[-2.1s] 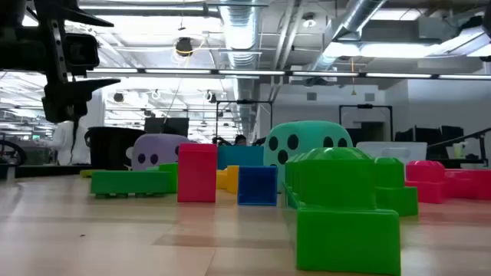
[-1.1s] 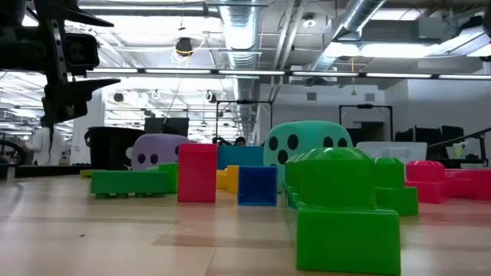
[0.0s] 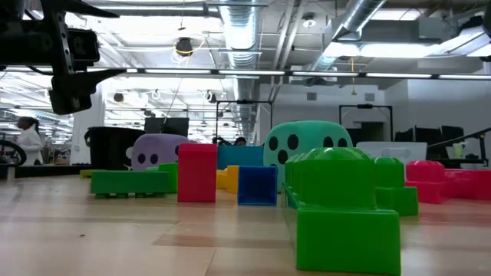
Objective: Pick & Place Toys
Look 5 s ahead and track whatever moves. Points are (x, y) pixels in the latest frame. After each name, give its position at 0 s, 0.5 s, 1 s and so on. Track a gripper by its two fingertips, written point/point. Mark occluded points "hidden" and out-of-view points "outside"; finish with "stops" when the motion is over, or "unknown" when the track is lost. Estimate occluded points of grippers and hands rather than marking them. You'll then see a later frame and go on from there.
robot's left gripper: (126, 69)/(119, 18) (130, 67)/(124, 18) (135, 69)/(131, 23) (154, 27)/outside (175, 9)/outside outside outside outside outside outside outside
robot's right gripper: outside outside (466, 10)/(455, 51) outside/(346, 27) outside outside outside outside/(364, 22) (395, 49)/(389, 63) (393, 51)/(387, 59) (370, 57)/(368, 64)

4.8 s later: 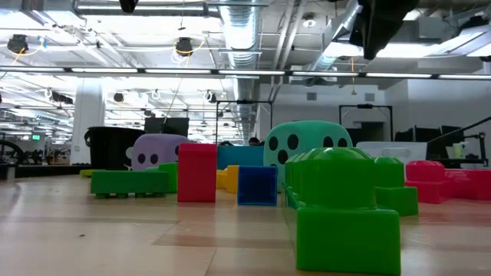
robot's right gripper: (371, 52)/(368, 60) (387, 80)/(390, 84) (391, 104)/(411, 107) (411, 119)/(450, 120) (426, 146)/(472, 147) (418, 146)/(464, 148) (422, 170)/(477, 175) (432, 189)/(489, 189) (430, 194)/(483, 192) (424, 192)/(474, 191) (435, 193)/(479, 191)

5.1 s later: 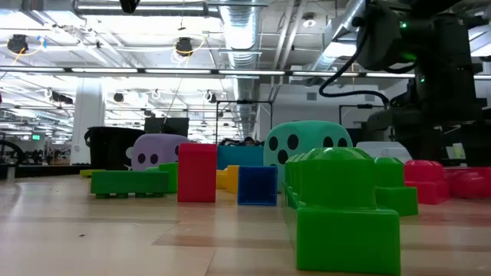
long red toy block: (468, 183) (437, 117) (354, 44) (347, 37) (357, 39) (367, 42) (381, 71) (390, 105) (381, 132) hidden hidden
robot's right gripper: (436, 192)/(480, 190) (400, 122)/(431, 120) (331, 40)/(354, 50) (329, 40)/(349, 43) (322, 57)/(339, 57) (349, 38)/(365, 44) (366, 70)/(380, 78) (373, 105)/(391, 108) (364, 132)/(382, 137) (344, 124)/(365, 131) (335, 84)/(350, 97)

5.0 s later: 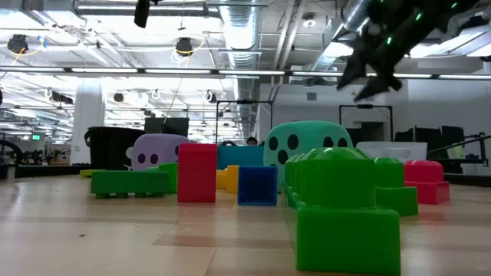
robot's left gripper: outside outside outside (187, 29)/(177, 15) (181, 80)/(168, 66) (179, 119)/(196, 97) (166, 147)/(195, 128) (150, 146)/(181, 129) (151, 149)/(180, 135) (159, 150)/(184, 138) (178, 141)/(207, 121)
robot's right gripper: (335, 84)/(350, 97) (332, 27)/(341, 55) outside/(323, 19) outside outside outside/(334, 10) (325, 3)/(329, 16) (328, 0)/(331, 14) (329, 1)/(330, 14) (329, 1)/(330, 14) (332, 5)/(332, 16)

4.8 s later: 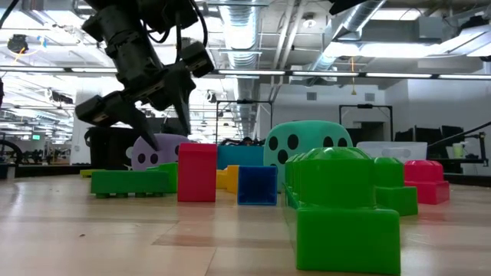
robot's left gripper: (162, 149)/(191, 133) (190, 134)/(217, 112) (158, 148)/(193, 125) (142, 155)/(189, 129) (144, 143)/(199, 111) (148, 128)/(202, 98) (134, 127)/(190, 105) (147, 163)/(203, 142) (143, 168)/(196, 153) (144, 175)/(198, 161) (155, 174)/(208, 158)

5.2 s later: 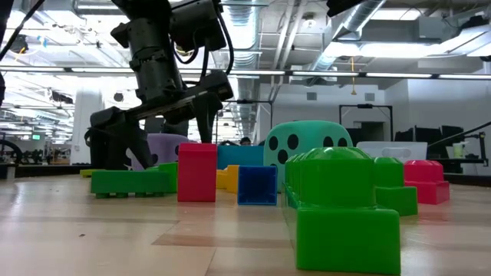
robot's left gripper: (155, 174)/(207, 157) (146, 177)/(198, 163) (148, 179)/(201, 164) (150, 178)/(202, 164) (155, 177)/(196, 165) (160, 175)/(190, 167) (160, 176)/(191, 167) (160, 175)/(189, 167) (162, 174)/(187, 167) (188, 145)/(192, 143) (182, 129)/(194, 123)

